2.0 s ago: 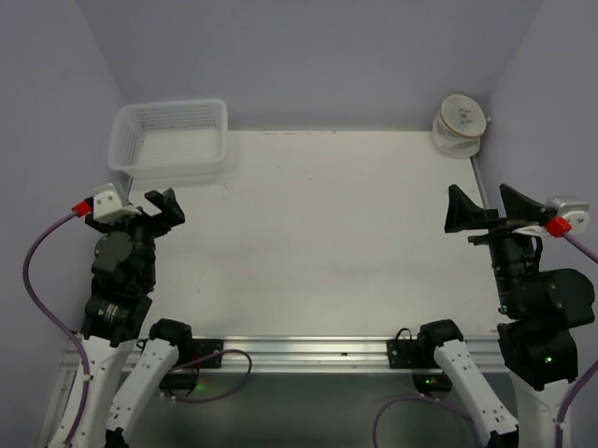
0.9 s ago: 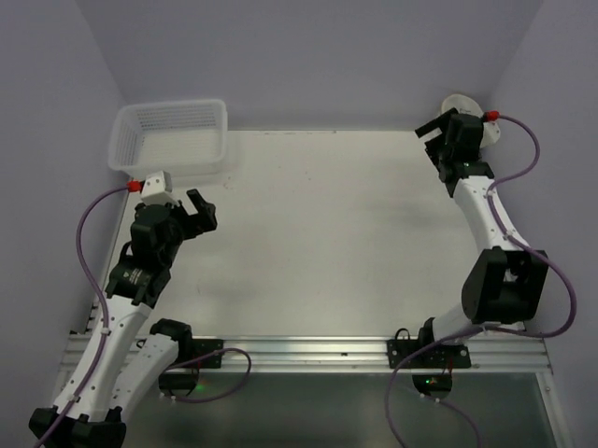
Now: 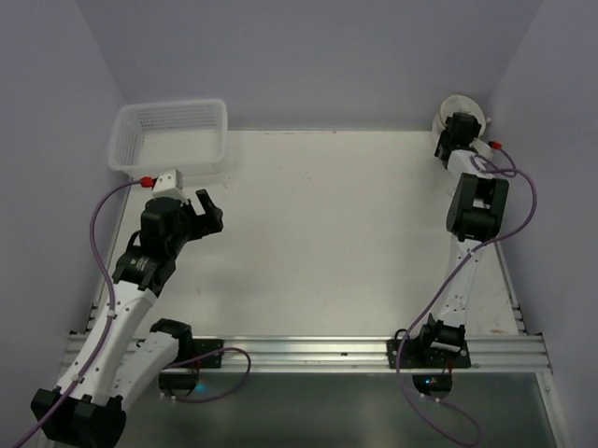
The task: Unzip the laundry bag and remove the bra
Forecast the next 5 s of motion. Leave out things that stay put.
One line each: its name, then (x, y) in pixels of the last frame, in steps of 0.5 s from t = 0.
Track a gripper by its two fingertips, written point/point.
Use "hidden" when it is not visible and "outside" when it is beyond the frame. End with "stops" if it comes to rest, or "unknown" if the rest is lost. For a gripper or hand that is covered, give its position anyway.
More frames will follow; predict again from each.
round white mesh laundry bag: (459, 127) (456, 134) (341, 167) (306, 216) (299, 227) (298, 227) (288, 221) (279, 214) (287, 216) stops
robot's left gripper: (189, 219)/(220, 212) (186, 226)/(212, 218) (197, 224)/(222, 219) (219, 221)/(243, 219) (255, 186)/(277, 189) (240, 195)/(265, 195) (225, 193)/(253, 196) (230, 203)/(257, 212) (250, 190)/(274, 199) (261, 180)/(278, 189) (270, 206)/(276, 209)
robot's right gripper: (452, 118)/(445, 139) (450, 133)/(450, 133) (356, 164)/(356, 164) (314, 219)/(328, 222) (331, 221)/(351, 229) (305, 236)/(320, 250) (296, 222)/(296, 222) (299, 222)/(310, 218) (326, 213)/(348, 206) (334, 236)/(354, 231) (334, 239)/(354, 234)

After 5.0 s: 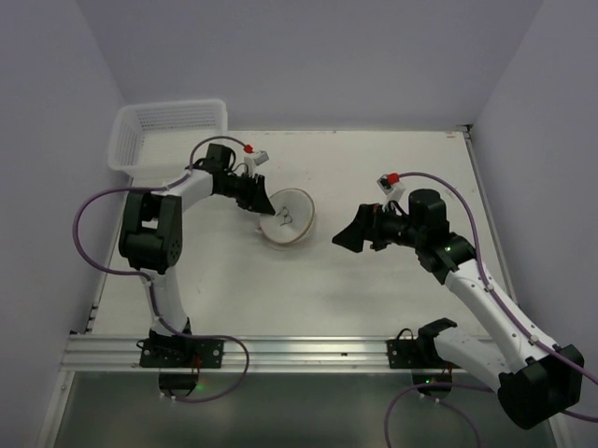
round white mesh laundry bag: (287, 218) (296, 230) (295, 219) stops
robot's left gripper: (271, 210)/(276, 212) (280, 224)/(280, 224) (283, 216)/(283, 216) stops
robot's right gripper: (334, 239)/(354, 234) (317, 243)/(340, 236) (288, 250)/(308, 246) (287, 250)/(297, 249) (283, 242)/(292, 242) (286, 239)/(288, 239) (295, 241)/(295, 241) (287, 239)/(297, 239) (286, 241)/(294, 242) (282, 238)/(289, 238) (289, 240)/(289, 240)

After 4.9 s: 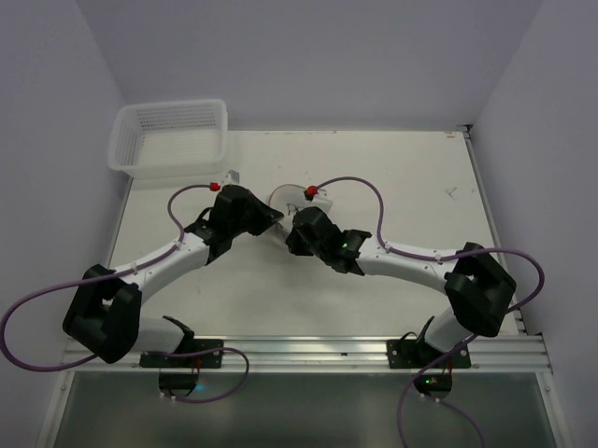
round white mesh laundry bag: (292, 218) (302, 218) (311, 218) (311, 219) (311, 218) (311, 218) (311, 226) (311, 227) (313, 221) (317, 210) (311, 214)
robot's left gripper: (282, 215)/(282, 215) (277, 216)/(277, 216) (289, 203)/(299, 199) (270, 215)/(288, 203) (290, 223)/(290, 223) (293, 204)/(293, 204) (280, 187)/(303, 179) (285, 224)/(297, 219) (289, 220)/(289, 220) (293, 183)/(306, 180) (267, 216)/(289, 207)
robot's right gripper: (288, 240)/(289, 240) (315, 243)/(315, 243) (319, 241)/(319, 241) (291, 235)/(291, 235) (295, 240)/(295, 240) (334, 237)/(334, 237) (287, 233)/(287, 233) (287, 233)/(287, 233) (334, 245)/(334, 245) (306, 235)/(306, 235) (287, 237)/(287, 237)

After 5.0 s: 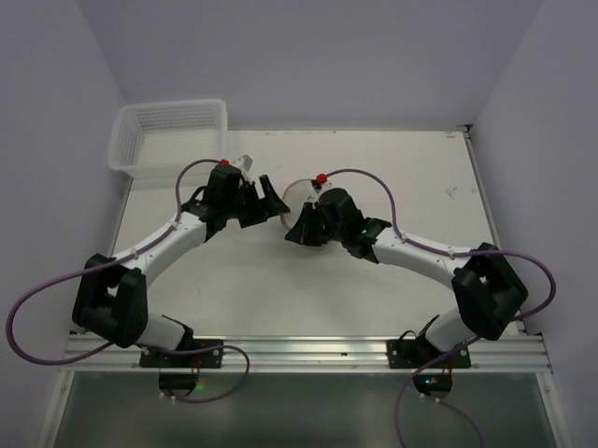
round white mesh laundry bag: (310, 214) (306, 215) (304, 217) (305, 218) (305, 218) (305, 218) (305, 219) (310, 219) (324, 229) (335, 238) (335, 238)
robot's left gripper: (268, 218)/(289, 210) (284, 226)/(284, 226) (284, 227)/(284, 227) (258, 222)/(279, 216) (265, 189)/(278, 190) (273, 193)/(282, 194) (281, 196)/(281, 196) (301, 191)/(301, 191) (371, 243)/(375, 247) (339, 217)/(359, 230) (300, 211)/(323, 217)
robot's right gripper: (287, 237)/(287, 237) (292, 243)/(292, 243) (332, 235)/(332, 235) (327, 225)/(351, 224) (345, 223)/(371, 221) (347, 228)/(373, 227) (346, 228)/(373, 227) (352, 223)/(379, 223) (395, 211)/(421, 220) (376, 215)/(402, 225) (331, 217)/(351, 220)

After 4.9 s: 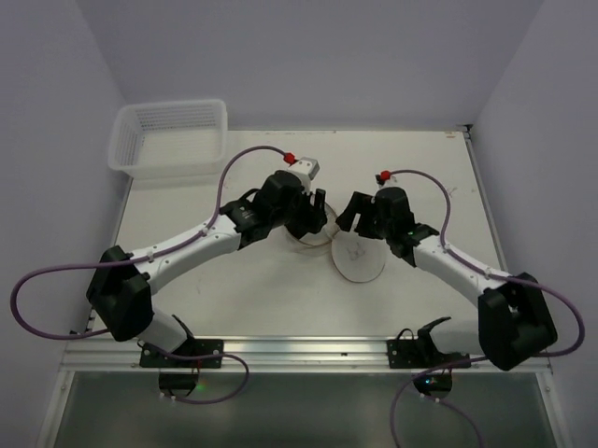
black bra: (306, 219) (306, 219) (306, 219) (306, 219) (308, 219) (320, 199) (266, 128) (180, 130) (163, 141) (158, 143) (158, 143)
robot's left gripper: (303, 212)/(326, 219) (294, 206)/(317, 212) (298, 204)/(321, 209) (294, 210)/(317, 215) (312, 216)/(312, 216) (329, 199)/(329, 199) (266, 117)/(266, 117) (173, 116)/(173, 116) (145, 125)/(159, 113) (136, 124)/(160, 106) (250, 176)/(279, 176)
robot's right gripper: (337, 220)/(358, 224) (327, 220)/(334, 220) (334, 216)/(334, 216) (333, 216)/(333, 216) (333, 218)/(333, 218) (341, 226)/(341, 226) (344, 232)/(344, 232) stops

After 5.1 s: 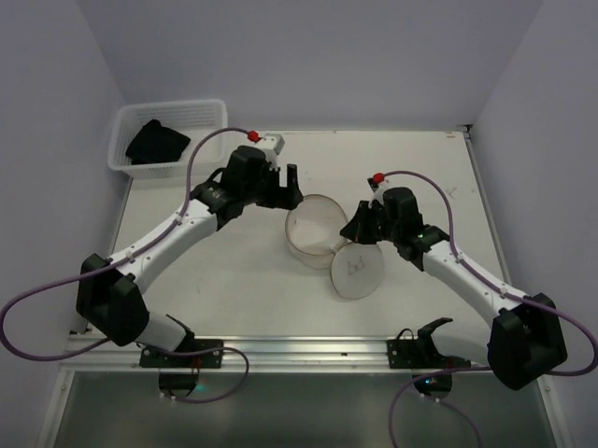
round white mesh laundry bag: (335, 246) (335, 250) (335, 257) (338, 258) (340, 249) (341, 251) (336, 251) (335, 259) (330, 255) (330, 257) (329, 251)
white bra: (314, 233) (314, 235) (316, 239) (319, 237) (327, 231) (330, 225) (307, 170) (262, 102) (204, 100) (191, 112) (198, 135)
robot's left gripper: (273, 192)/(301, 196) (310, 227)/(332, 235) (304, 230)/(328, 239) (315, 235)/(315, 235) (330, 233)/(330, 234) (334, 216)/(334, 216) (326, 174)/(326, 174) (258, 97)/(258, 97) (190, 102)/(191, 102) (184, 110)/(184, 110) (174, 132)/(201, 126)
robot's right gripper: (342, 232)/(342, 232) (342, 238)/(342, 238) (342, 242)/(342, 242) (343, 243)/(343, 243) (351, 229)/(351, 229) (348, 240)/(348, 240) (346, 246)/(346, 246) (346, 248)/(346, 248) (340, 240)/(340, 240) (340, 243)/(340, 243) (339, 237)/(339, 237)

